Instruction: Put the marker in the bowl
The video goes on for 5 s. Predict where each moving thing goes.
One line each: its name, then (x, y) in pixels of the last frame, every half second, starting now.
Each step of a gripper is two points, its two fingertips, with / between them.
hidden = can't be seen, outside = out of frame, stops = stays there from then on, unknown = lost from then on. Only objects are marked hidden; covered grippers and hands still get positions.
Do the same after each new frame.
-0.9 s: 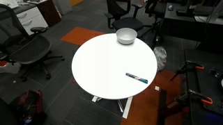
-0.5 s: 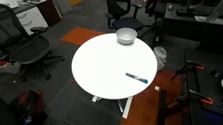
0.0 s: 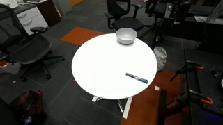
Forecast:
teal marker: (137, 78) (137, 78) (137, 78) (137, 78) (137, 78) (137, 78) (136, 76) (133, 62) (129, 47) (125, 31) (123, 21)
gripper: (171, 18)/(173, 27) (158, 37)/(157, 48) (152, 51)/(150, 62) (147, 63)/(145, 75) (142, 69)/(139, 83) (140, 71)/(136, 84) (139, 77)/(137, 83) (137, 76)/(136, 78) (132, 56)/(131, 58) (126, 29)/(124, 31) (125, 19)/(123, 20)

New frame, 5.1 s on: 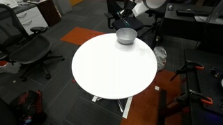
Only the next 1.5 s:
teal marker: (123, 19) (125, 23) (126, 29) (127, 37)
gripper: (125, 19)/(123, 20) (126, 23)/(124, 24) (127, 26)/(126, 27) (130, 26)/(124, 29)

